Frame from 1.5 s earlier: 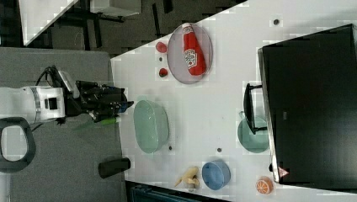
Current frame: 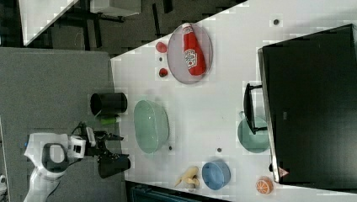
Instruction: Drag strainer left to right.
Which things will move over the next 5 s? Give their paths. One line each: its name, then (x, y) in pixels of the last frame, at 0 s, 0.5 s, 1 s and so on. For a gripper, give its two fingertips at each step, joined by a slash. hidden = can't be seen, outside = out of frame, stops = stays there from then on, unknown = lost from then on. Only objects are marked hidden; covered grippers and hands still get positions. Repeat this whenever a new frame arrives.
green oval strainer: (151, 126) (151, 126) (151, 126) (153, 127) (156, 129) (167, 126) (178, 124) (188, 122) (199, 120) (207, 119) (210, 120)
robot gripper: (123, 138)/(129, 156) (137, 134)/(140, 153) (151, 130)/(152, 150) (157, 126)/(159, 147) (160, 121)/(163, 143) (172, 116)/(174, 139) (183, 110)/(185, 135) (196, 106)/(197, 133) (208, 103)/(209, 132) (212, 102)/(213, 131) (198, 104)/(202, 130)

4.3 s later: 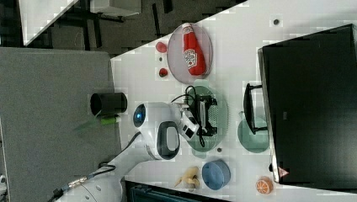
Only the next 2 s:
robot gripper: (216, 102)/(217, 131) (203, 103)/(206, 131) (190, 105)/(195, 130) (152, 123)/(158, 151) (114, 143)/(122, 174)

